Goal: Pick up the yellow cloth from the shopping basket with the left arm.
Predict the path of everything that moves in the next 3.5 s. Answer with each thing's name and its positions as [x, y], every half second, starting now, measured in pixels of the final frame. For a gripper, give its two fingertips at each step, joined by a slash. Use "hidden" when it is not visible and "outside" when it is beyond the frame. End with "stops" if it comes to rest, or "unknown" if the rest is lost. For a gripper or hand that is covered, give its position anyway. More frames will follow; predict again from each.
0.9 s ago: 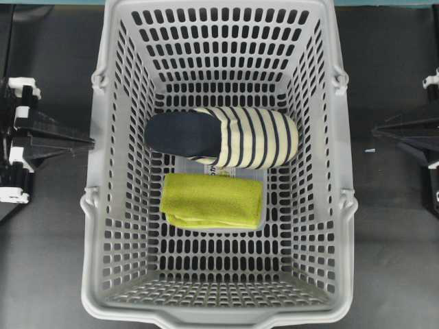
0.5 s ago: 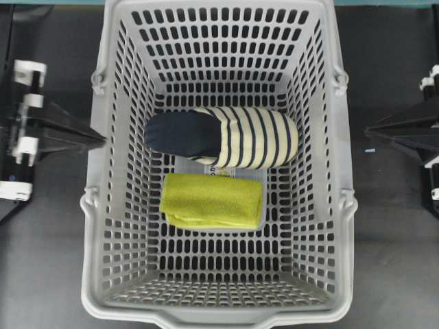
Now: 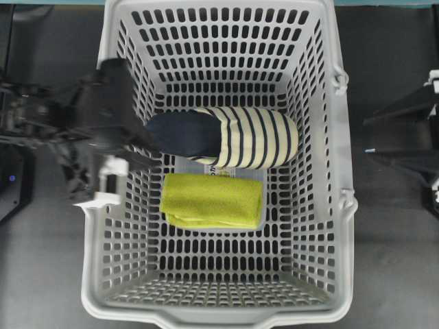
yellow cloth: [211, 200] [211, 200] [211, 200] [210, 199] [208, 192] [207, 184] stops
left gripper: [154, 139]/[158, 164] [190, 151]/[186, 203] [202, 164]/[196, 219] [198, 179]/[196, 198] [196, 174]/[195, 185] [195, 165]/[194, 175] [197, 164]/[196, 174] [199, 164]/[198, 175]
right gripper: [363, 121]/[367, 154] [363, 118]/[369, 159] [363, 118]/[368, 161] stops

